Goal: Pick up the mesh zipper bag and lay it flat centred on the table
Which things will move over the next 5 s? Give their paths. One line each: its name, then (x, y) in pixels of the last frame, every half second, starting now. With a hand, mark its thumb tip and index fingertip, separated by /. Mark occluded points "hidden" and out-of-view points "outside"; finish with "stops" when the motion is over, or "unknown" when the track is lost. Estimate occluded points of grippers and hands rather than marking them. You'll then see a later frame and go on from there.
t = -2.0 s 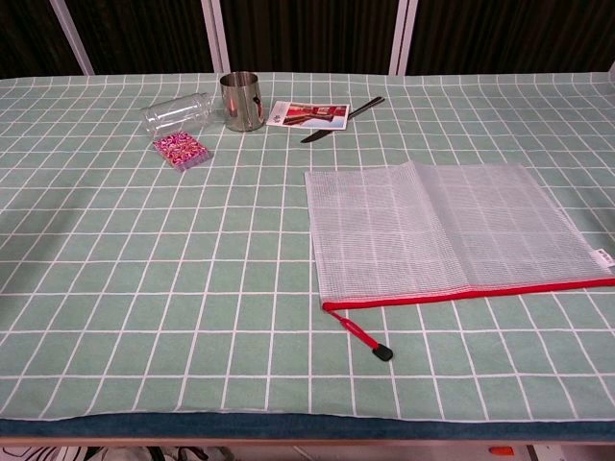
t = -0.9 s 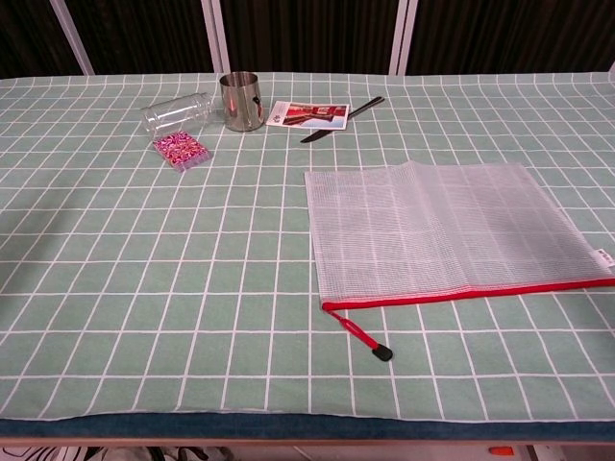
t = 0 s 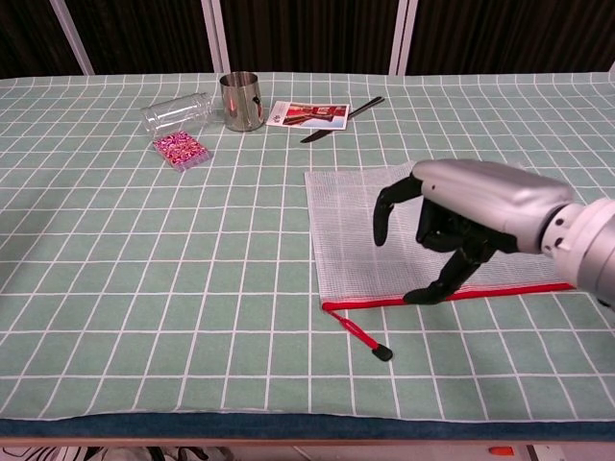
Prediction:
white mesh bag with red zipper: (444, 231) (444, 231) (444, 231) (444, 231) (444, 231) (444, 231) (444, 231) (444, 230) (439, 211) (423, 200) (414, 200)
left robot hand: outside outside outside outside outside outside outside outside outside (111, 67)/(144, 5) (209, 113)/(246, 67)
right robot hand: (405, 299)/(380, 244) (369, 337)/(354, 289) (355, 343)/(348, 303) (356, 341)/(354, 311) (363, 342)/(363, 319) (369, 336)/(367, 324) (372, 333)/(370, 325) (361, 278)/(359, 272) (330, 167)/(330, 160) (292, 93)/(291, 86) (276, 82)/(274, 74)

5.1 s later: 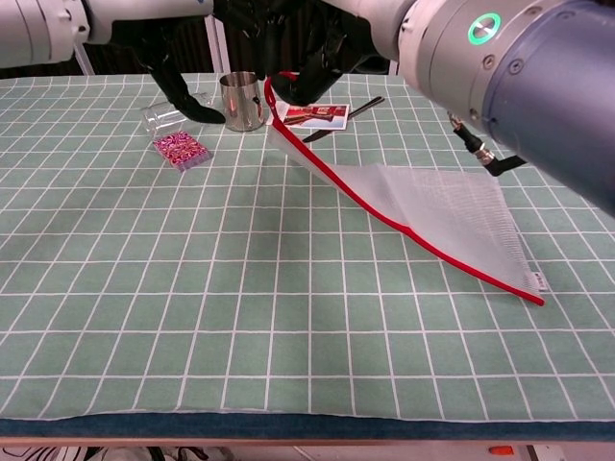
white mesh bag with red zipper: (413, 200) (413, 202) (414, 201) (415, 198) (413, 187) (406, 166) (392, 148) (373, 117) (325, 67) (324, 56) (319, 58)
left robot hand: (224, 120)/(261, 77) (261, 148)/(284, 123) (274, 137)/(288, 123) (286, 128)/(291, 118) (293, 105)/(298, 94) (302, 64)/(308, 51) (312, 23)/(318, 12) outside outside outside outside
right robot hand: (274, 82)/(272, 74) (282, 83)/(280, 75) (285, 79)/(283, 72) (288, 75)/(287, 67) (304, 73)/(303, 65) (337, 78)/(336, 69) (359, 85)/(359, 76) (377, 92)/(377, 82) (444, 72)/(445, 61) (513, 28)/(512, 17) (553, 7)/(552, 1)

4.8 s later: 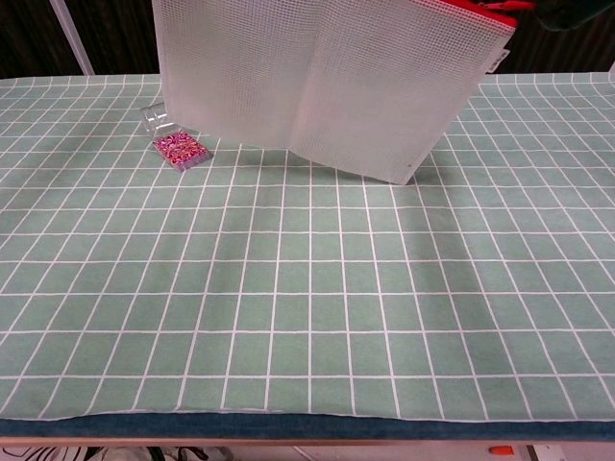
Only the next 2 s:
white mesh bag with red zipper: (320, 60) (317, 56) (325, 109) (339, 223) (345, 269)
right robot hand: (537, 12)/(536, 1) (578, 1)/(577, 0) (575, 26)/(581, 0) outside outside

